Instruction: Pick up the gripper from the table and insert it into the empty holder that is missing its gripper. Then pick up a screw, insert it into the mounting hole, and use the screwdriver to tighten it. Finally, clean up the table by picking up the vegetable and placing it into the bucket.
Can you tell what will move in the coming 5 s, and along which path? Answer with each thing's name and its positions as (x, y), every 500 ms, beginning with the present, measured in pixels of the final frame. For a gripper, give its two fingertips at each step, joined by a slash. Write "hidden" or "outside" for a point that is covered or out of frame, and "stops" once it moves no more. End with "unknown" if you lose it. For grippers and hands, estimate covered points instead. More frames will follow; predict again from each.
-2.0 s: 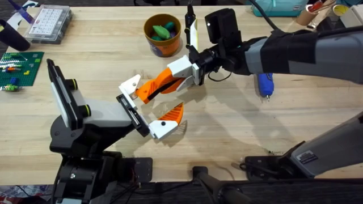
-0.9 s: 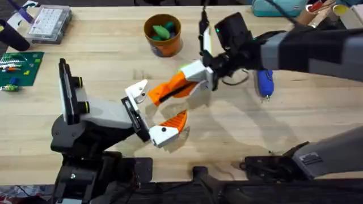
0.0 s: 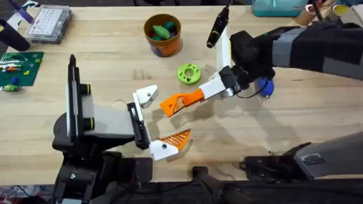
orange gripper finger piece: (173, 104) (173, 104) (176, 100) (177, 98) (178, 98) (178, 98) (177, 96) (174, 77) (173, 76) (171, 87) (165, 93)
robot's left gripper: (178, 97)/(190, 129) (179, 98)/(190, 131) (179, 98)/(190, 131) (178, 97)/(190, 130) (173, 91)/(189, 120) stops
robot's right gripper: (185, 104)/(185, 104) (185, 103)/(185, 103) (188, 101)/(188, 101) (189, 98)/(189, 98) (189, 98)/(189, 98) (189, 98)/(189, 98) (189, 98)/(189, 98) (190, 86)/(190, 86) (185, 71)/(185, 71) (182, 88)/(182, 88) (178, 93)/(178, 93)

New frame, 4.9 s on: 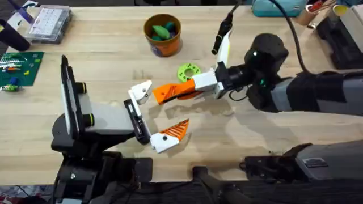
orange gripper finger piece: (166, 93) (161, 95) (159, 99) (158, 97) (158, 96) (157, 95) (155, 94) (153, 92) stops
robot's right gripper: (178, 93)/(178, 93) (173, 95)/(173, 95) (170, 99)/(170, 99) (170, 98)/(170, 98) (169, 96)/(169, 96) (169, 94)/(169, 94) (165, 96)/(165, 96) (160, 92)/(160, 92) stops

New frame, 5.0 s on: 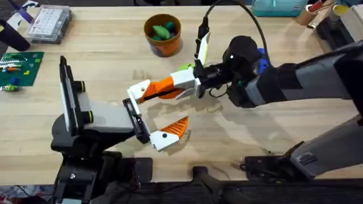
robot's right gripper: (158, 93)/(158, 93) (158, 93)/(158, 93) (159, 93)/(159, 93) (159, 93)/(159, 93) (158, 91)/(158, 91) (158, 91)/(158, 91) (158, 91)/(158, 91) (158, 91)/(158, 91) (158, 90)/(159, 93) (156, 83)/(161, 99) (180, 65)/(186, 85)

